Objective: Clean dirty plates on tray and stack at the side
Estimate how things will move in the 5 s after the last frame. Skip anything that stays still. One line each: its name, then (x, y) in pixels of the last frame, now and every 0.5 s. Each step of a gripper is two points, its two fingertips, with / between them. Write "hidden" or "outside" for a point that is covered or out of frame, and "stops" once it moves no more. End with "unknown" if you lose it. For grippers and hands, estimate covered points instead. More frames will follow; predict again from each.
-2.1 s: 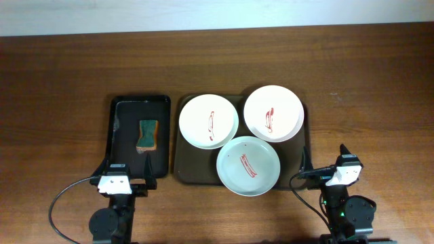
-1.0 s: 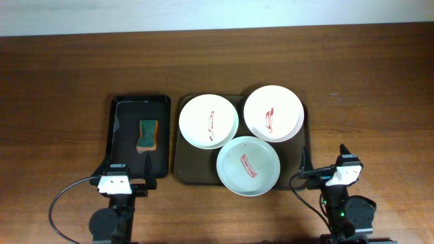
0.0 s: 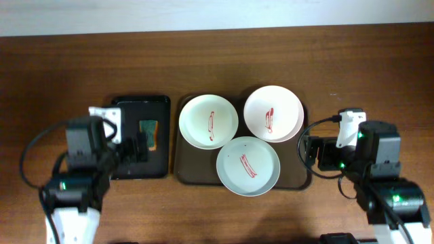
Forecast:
green and orange sponge: (147, 135) (147, 135) (148, 138) (149, 143) (151, 139) (155, 138) (160, 138) (173, 142) (206, 153) (238, 163) (245, 167)
light blue plate: (248, 166) (248, 166) (248, 166) (248, 166) (248, 166) (247, 167) (244, 168) (243, 168) (243, 168) (243, 168) (240, 162)
pale green plate: (209, 121) (209, 121) (209, 121) (209, 121) (209, 121) (209, 121) (209, 121) (209, 121) (209, 121) (209, 121) (208, 112)
robot's left gripper: (106, 137)/(144, 135) (126, 125)/(153, 123) (146, 134)/(149, 133) (146, 136)/(146, 136) (149, 135)/(149, 135) (149, 134)/(149, 134) (149, 134)/(149, 134) (166, 137)/(166, 137) (176, 122)/(176, 122) (237, 151)/(237, 151) (247, 169)/(247, 169)
robot's right gripper: (304, 138)/(341, 137) (291, 150)/(310, 151) (285, 156)/(302, 157) (285, 156)/(302, 158) (279, 159)/(292, 160) (270, 166)/(272, 166) stops

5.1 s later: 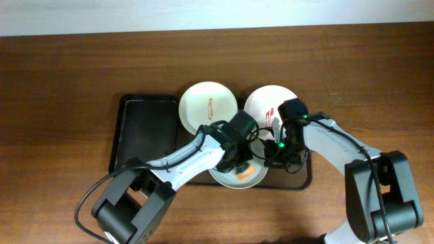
green and orange sponge: (245, 167) (240, 157) (236, 146) (231, 136) (230, 139) (236, 142) (236, 147) (230, 147) (250, 140) (214, 140) (173, 134)
light blue plate: (239, 160) (239, 159) (239, 158) (239, 157) (239, 157) (239, 157) (239, 157) (240, 156) (242, 155) (241, 156) (252, 147)
robot's left gripper: (241, 161)/(241, 161) (246, 138)/(246, 138) (237, 146)/(237, 146) (231, 132)/(231, 132) (239, 149)/(239, 149) (242, 137)/(242, 137) (239, 144)/(239, 144) (230, 139)/(230, 139) (251, 135)/(251, 135) (217, 136)/(217, 136) (158, 123)/(158, 123)
robot's right gripper: (267, 166)/(268, 167) (267, 167)/(268, 167) (267, 167)/(268, 167) (267, 167)/(269, 167) (268, 167)/(269, 168) (268, 167)/(269, 168) (268, 168)/(269, 168) (268, 168)/(269, 168) (269, 168)/(270, 168) (269, 167)/(270, 168) (270, 158)/(270, 158)

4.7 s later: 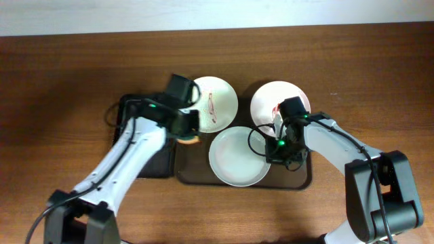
green and orange sponge: (189, 132) (163, 136) (154, 140) (155, 142) (155, 142) (155, 142) (155, 142) (153, 143) (148, 150) stops
light blue plate: (240, 157) (259, 141) (253, 126) (268, 115) (315, 112) (354, 113) (343, 99) (346, 101) stops
pale green plate: (209, 104) (209, 104) (209, 104) (209, 104) (209, 104) (209, 104) (209, 104) (205, 104) (191, 104) stops
pale pink plate: (280, 109) (280, 109) (280, 109) (280, 109) (280, 109) (280, 109) (280, 109) (276, 108) (260, 106) stops
large brown tray: (243, 141) (243, 141) (243, 141) (243, 141) (243, 141) (243, 141) (243, 141) (239, 140) (225, 138) stops
small black tray: (146, 136) (146, 136) (146, 136) (146, 136) (146, 136) (146, 136) (146, 136) (142, 136) (128, 138) stops
robot's left gripper: (187, 124)/(187, 124) (150, 125)/(150, 125) (153, 135)/(153, 135) (153, 135)/(153, 135) (153, 134)/(153, 134) (153, 134)/(153, 134) (153, 134)/(153, 134) (153, 135)/(153, 135) (150, 143)/(150, 143) (151, 139)/(151, 139) (151, 139)/(151, 139)
robot's right gripper: (268, 162)/(269, 162) (282, 146)/(283, 146) (286, 124)/(286, 124) (288, 119)/(288, 118) (363, 124)/(363, 124) (371, 129)/(373, 132) (326, 144)/(326, 144) (310, 144)/(310, 144) (292, 139)/(296, 140) (260, 111)/(268, 111) (211, 108)/(228, 105)

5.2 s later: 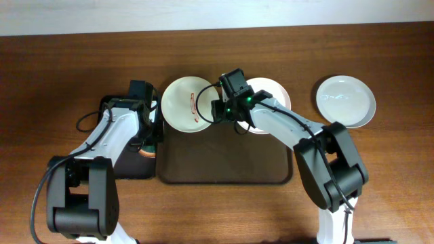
green and orange sponge: (148, 147) (148, 146) (148, 143) (149, 142) (149, 142) (149, 142) (149, 142) (188, 127) (203, 150) (193, 156) (200, 139)
pale green plate: (191, 104) (196, 116) (201, 135) (203, 144) (203, 144) (202, 146) (197, 141) (197, 140) (197, 140) (196, 145) (199, 140)
robot's left gripper: (151, 139)/(151, 139) (151, 139)/(151, 139) (151, 136)/(151, 136) (150, 134)/(150, 134) (150, 135)/(150, 135) (150, 135)/(150, 135) (150, 134)/(150, 134) (186, 120)/(186, 120) (205, 147)/(205, 147) (187, 150)/(187, 150) (200, 135)/(200, 135)
robot's right gripper: (213, 114)/(227, 112) (227, 129)/(228, 129) (227, 143)/(235, 142) (231, 147)/(240, 144) (219, 120)/(227, 112) (223, 129)/(223, 129) (225, 142)/(225, 142) stops

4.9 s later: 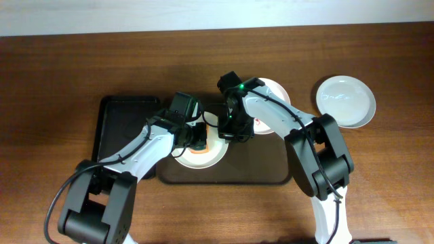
green and orange sponge: (199, 139) (201, 136) (194, 133) (189, 136) (187, 136) (188, 133) (187, 131) (172, 137) (156, 144) (144, 149) (144, 150)
pale green plate: (199, 140) (199, 140) (199, 140) (205, 142) (206, 141) (201, 141) (199, 141) (210, 133) (221, 124) (227, 115) (212, 100)
robot's left gripper: (199, 135)/(199, 135) (201, 132)/(201, 132) (190, 129)/(190, 129) (185, 133)/(185, 133) (185, 133)/(185, 133) (185, 132)/(185, 132) (198, 129)/(198, 129) (179, 133)/(179, 133) (136, 128)/(136, 128) (141, 143)/(141, 143) (141, 142)/(141, 142)
robot's right gripper: (227, 143)/(227, 143) (227, 143)/(227, 143) (227, 143)/(227, 143) (233, 144)/(233, 144) (228, 142)/(242, 142) (225, 145)/(225, 145) (225, 143)/(226, 143) (226, 143)/(226, 143) (247, 120)/(247, 120) (253, 107)/(253, 107) (241, 104)/(242, 104)

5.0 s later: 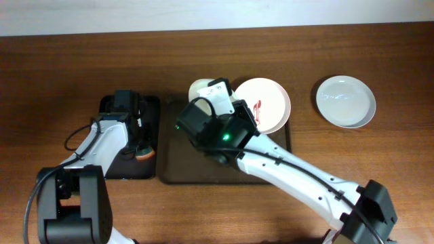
green and orange sponge: (144, 150) (144, 150) (144, 150) (144, 150) (150, 143) (185, 141) (205, 147) (193, 147) (166, 143) (147, 143) (144, 150)
pale green plate: (212, 100) (213, 134) (203, 140) (203, 140) (197, 140) (198, 140) (198, 140) (198, 140) (213, 133) (231, 122) (245, 113)
pale pink plate: (260, 106) (260, 106) (260, 106) (260, 106) (260, 106) (269, 106) stops
large brown tray: (225, 138) (225, 138) (225, 138) (225, 138) (225, 138) (234, 138) stops
small black tray: (128, 138) (128, 138) (128, 138) (128, 138) (128, 138) (136, 138) stops
robot's left gripper: (141, 142)/(141, 142) (141, 142)/(141, 142) (141, 142)/(141, 142) (142, 142)/(142, 142) (147, 136)/(147, 136) (192, 137)/(192, 137) (205, 142)/(205, 142) (192, 144)/(192, 144) (158, 127)/(158, 127) (146, 139)/(146, 139) (139, 141)/(139, 141)
robot's right gripper: (241, 104)/(242, 104) (240, 144)/(240, 144) (231, 128)/(244, 124) (228, 129)/(230, 128) (225, 149)/(225, 149) (225, 151)/(225, 151) (225, 151)/(225, 151) (225, 151)/(225, 151) (234, 146)/(234, 146) (265, 105)/(265, 105) (273, 100)/(274, 100)

